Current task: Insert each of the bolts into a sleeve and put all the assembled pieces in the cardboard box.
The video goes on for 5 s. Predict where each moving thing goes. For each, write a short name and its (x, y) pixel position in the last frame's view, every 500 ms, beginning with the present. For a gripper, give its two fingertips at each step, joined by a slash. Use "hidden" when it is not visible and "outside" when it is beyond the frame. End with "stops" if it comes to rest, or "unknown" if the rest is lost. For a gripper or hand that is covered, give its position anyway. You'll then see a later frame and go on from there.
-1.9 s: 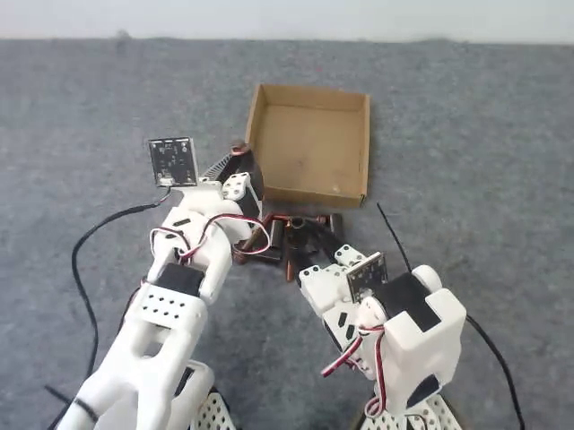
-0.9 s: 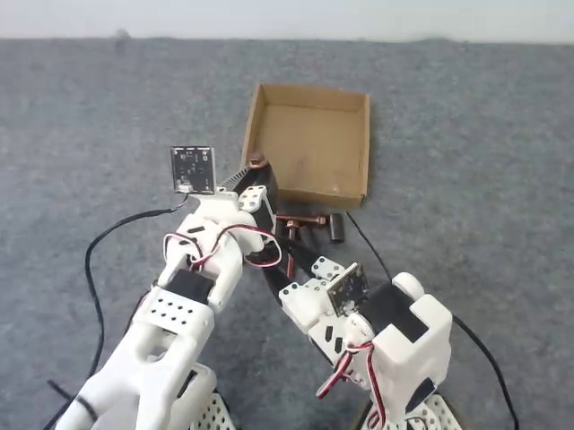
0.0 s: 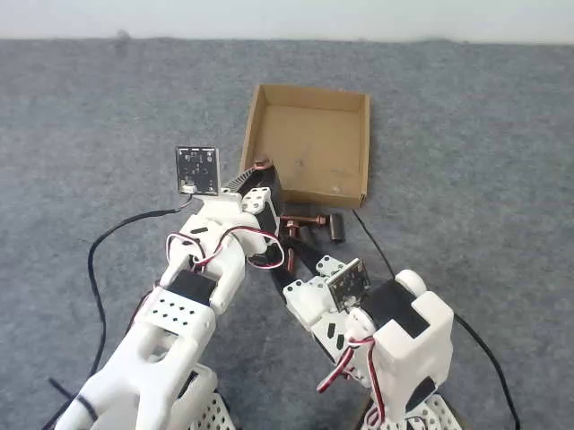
copper bolt: (263, 178) (265, 181) (265, 181) (265, 181) (272, 187) (267, 192) (270, 195) (276, 199) (281, 203) (283, 211) (284, 222)
left gripper: (257, 168)/(271, 168) (258, 172)/(273, 171) (258, 172)/(273, 171) (258, 172)/(273, 171) (264, 178)/(279, 178) (258, 184)/(274, 184) (262, 187)/(278, 188) (267, 189)/(283, 191) (273, 193)/(288, 196) (275, 202)/(294, 206) (276, 214)/(300, 219)
right gripper: (265, 245)/(283, 236) (265, 245)/(283, 236) (265, 245)/(283, 236) (271, 239)/(289, 230) (273, 236)/(291, 228) (273, 236)/(291, 228) (273, 239)/(291, 231) (275, 241)/(293, 233) stops

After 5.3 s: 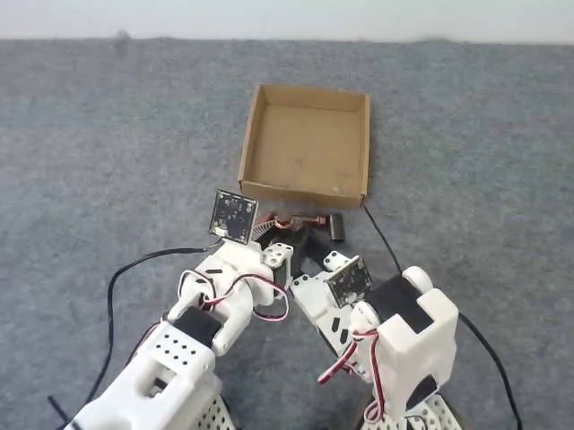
copper bolt: (284, 228) (286, 233) (288, 236) (294, 232) (300, 228) (321, 220) (327, 227) (332, 210) (328, 171) (339, 176) (341, 179)
dark metal sleeve: hidden hidden (288, 239) (294, 236) (300, 233) (321, 222) (327, 228) (332, 212) hidden (338, 173) (337, 172)
left gripper: (276, 221)/(304, 227) (272, 214)/(299, 221) (279, 222)/(307, 228) (227, 219)/(248, 220) (175, 216)/(189, 213) (160, 233)/(171, 231) (165, 233)/(177, 231) stops
right gripper: (278, 241)/(297, 233) (277, 243)/(296, 235) (279, 240)/(298, 232) (285, 235)/(305, 228) (291, 230)/(311, 223) (311, 218)/(332, 211) (318, 225)/(338, 219) (322, 212)/(342, 206) (321, 172)/(339, 166) (329, 172)/(347, 166) (330, 174)/(352, 168)

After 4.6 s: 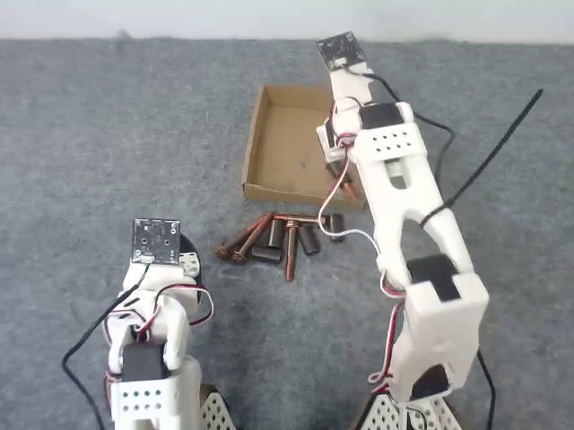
right gripper: (331, 175)/(350, 168) (329, 174)/(352, 168) (346, 184)/(373, 180) (361, 207)/(388, 203) (349, 219)/(375, 213) (328, 225)/(352, 216) (325, 229)/(349, 221) (328, 232)/(348, 226) (347, 246)/(366, 240) (366, 260)/(385, 255) (397, 263)/(416, 262)

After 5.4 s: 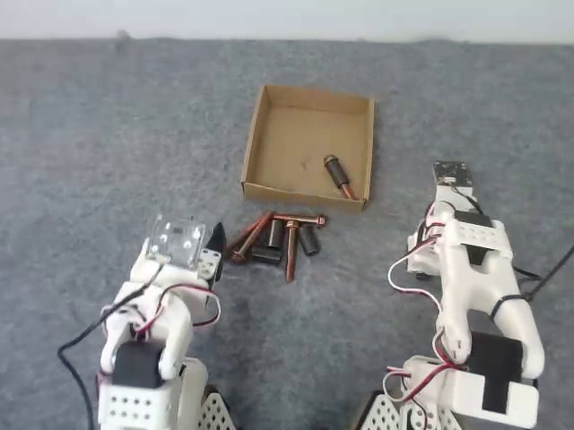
copper bolt: (291, 250) (291, 250) (291, 250) (291, 250) (290, 251) (287, 254) (283, 257) hidden (179, 241) (163, 244) (155, 245)
dark metal sleeve: (309, 240) (309, 240) (309, 240) (311, 241) (315, 244) (317, 247) stops
left gripper: (199, 221)/(221, 222) (236, 236)/(258, 240) (264, 240)/(286, 245) (281, 242)/(303, 247) (282, 242)/(302, 246) (282, 244)/(298, 248) (282, 245)/(293, 249) (235, 238)/(248, 241) (172, 232)/(186, 232) (154, 238)/(168, 236) (145, 240)/(159, 237)
right gripper: (420, 260)/(439, 262) (425, 256)/(444, 258) (425, 256)/(444, 258) (425, 256)/(444, 258) (425, 256)/(444, 258) (425, 256)/(444, 258) (425, 256)/(444, 258) (425, 256)/(444, 258) (428, 244)/(447, 246) (440, 194)/(459, 195) (422, 145)/(442, 145)

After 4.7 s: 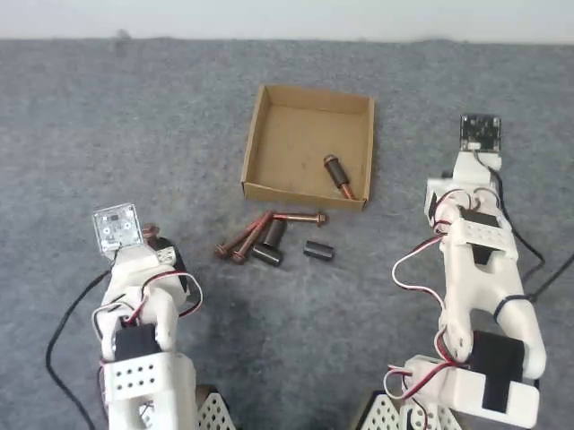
dark metal sleeve: hidden (416, 126) (378, 123) (339, 173) (310, 220) (305, 221) (298, 230) stops
copper bolt: (156, 245) (154, 245) (154, 245) (154, 245) (154, 245) (151, 236) (162, 171) (231, 169) (256, 160) (257, 160) (280, 182)
left gripper: (147, 240)/(161, 237) (144, 239)/(159, 236) (144, 239)/(159, 236) (144, 239)/(159, 236) (144, 239)/(159, 236) (141, 230)/(155, 228) (152, 167)/(169, 164) (223, 168)/(242, 168) (249, 155)/(267, 154) (250, 155)/(268, 154) (273, 176)/(290, 178)
right gripper: (445, 174)/(465, 175) (406, 126)/(427, 125) (369, 120)/(389, 118) (328, 173)/(351, 167) (300, 219)/(320, 212) (293, 223)/(315, 214) (287, 230)/(309, 222) stops

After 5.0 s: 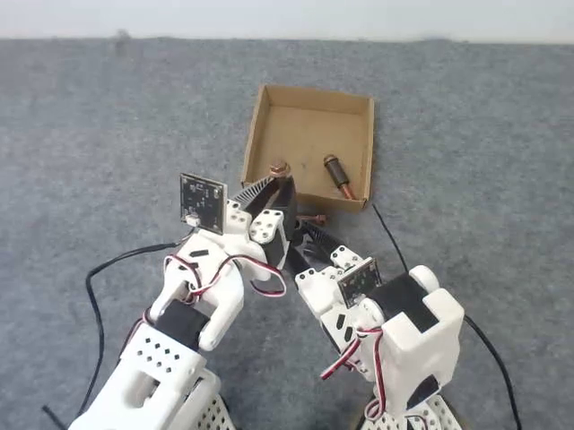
dark metal sleeve: (295, 231) (295, 231) (295, 231) hidden hidden hidden hidden (303, 228) (303, 228) (307, 224) (311, 217)
copper bolt: (280, 182) (281, 189) (285, 193) (289, 203) (292, 213) (299, 217) (302, 221) (303, 223) (303, 224) (307, 220) (311, 213)
left gripper: (273, 176)/(290, 178) (274, 183)/(291, 185) (278, 188)/(295, 189) (281, 199)/(298, 200) (284, 208)/(301, 213) (290, 210)/(311, 218) (289, 210)/(321, 220) (283, 208)/(316, 220) (239, 195)/(273, 199) (202, 198)/(233, 197) (192, 219)/(215, 218)
right gripper: (284, 232)/(305, 224) (284, 232)/(305, 224) (285, 232)/(305, 224) (286, 231)/(306, 223) (287, 231)/(308, 223) (291, 228)/(312, 220) (292, 227)/(313, 219) (292, 227)/(314, 219) (293, 226)/(314, 218) (296, 221)/(317, 214) (300, 214)/(322, 207)

